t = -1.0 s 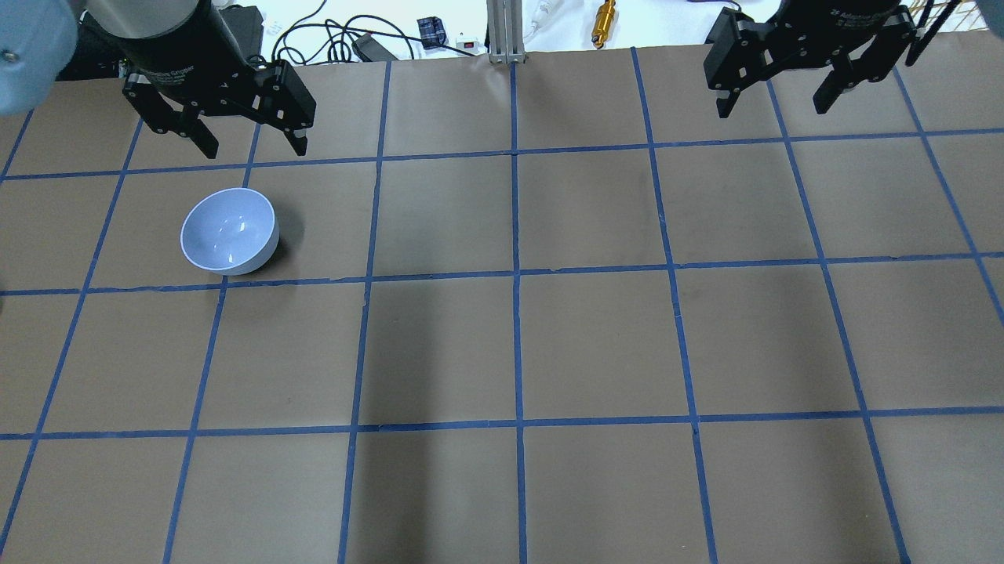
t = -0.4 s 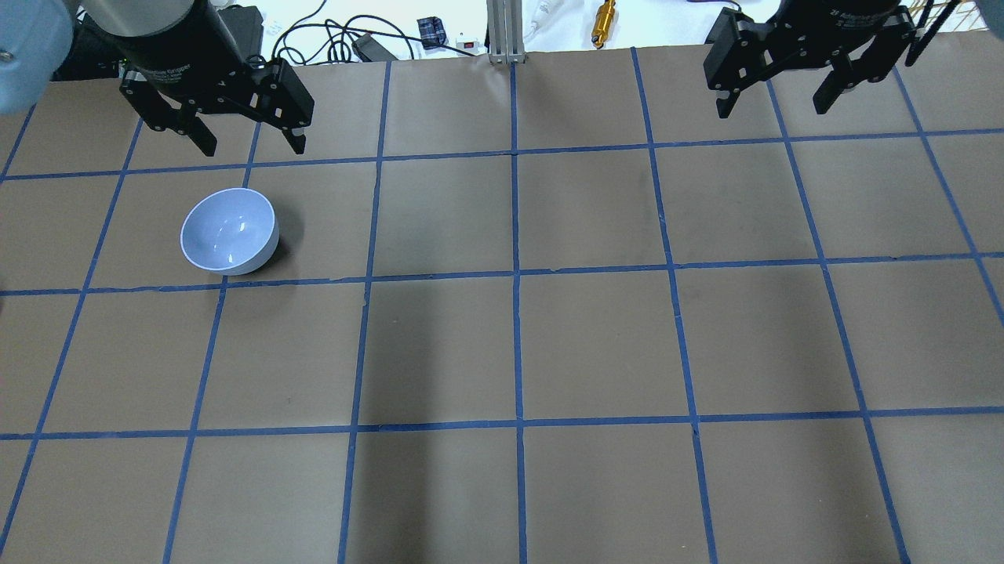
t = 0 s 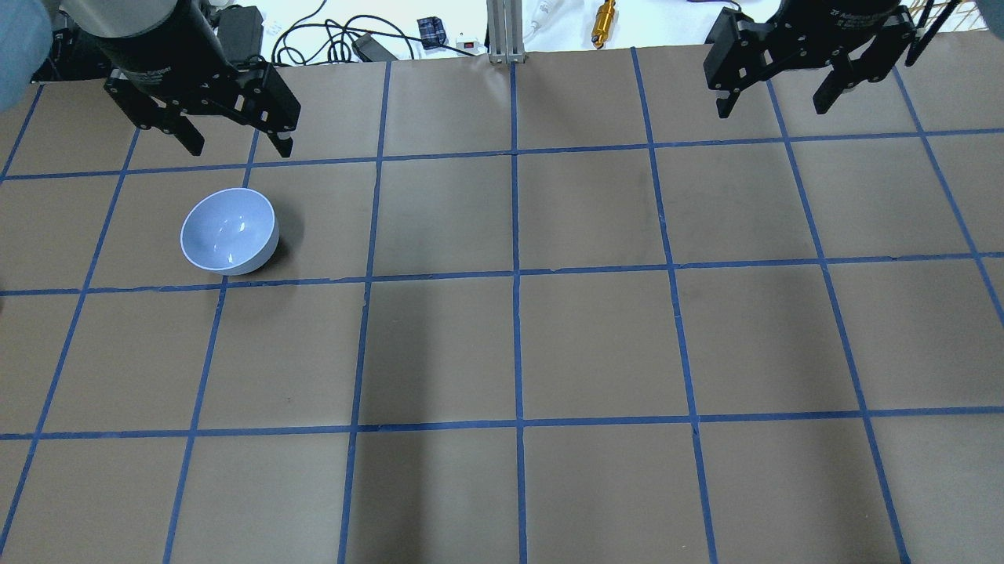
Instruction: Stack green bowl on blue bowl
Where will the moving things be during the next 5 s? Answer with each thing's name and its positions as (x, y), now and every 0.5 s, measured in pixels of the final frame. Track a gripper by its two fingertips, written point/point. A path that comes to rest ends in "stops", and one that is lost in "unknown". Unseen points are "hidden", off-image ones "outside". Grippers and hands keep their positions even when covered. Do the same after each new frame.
robot's left gripper: (206, 149)/(287, 150) (117, 156)/(191, 171) outside/(8, 217) outside outside outside outside outside outside outside outside

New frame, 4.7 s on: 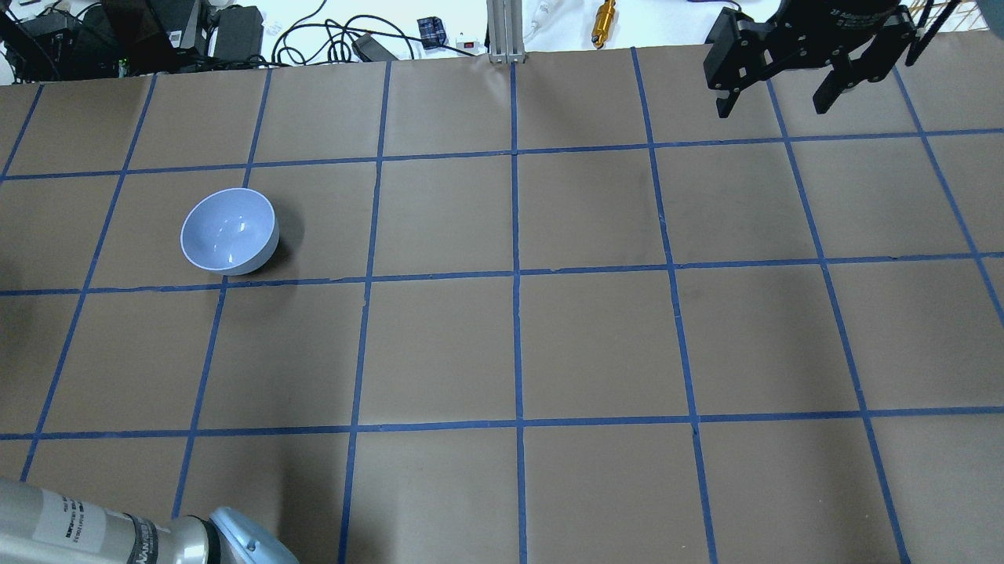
green bowl: hidden hidden (165, 172) (185, 188) (214, 216) (223, 227) stops
robot's left gripper: outside outside (108, 208)/(107, 211) (185, 231)/(185, 234) (207, 253)/(206, 257) (200, 223)/(200, 263) (154, 179)/(164, 236) (143, 149)/(182, 202) (210, 133)/(275, 169) (238, 153)/(317, 161) (236, 170)/(319, 167)

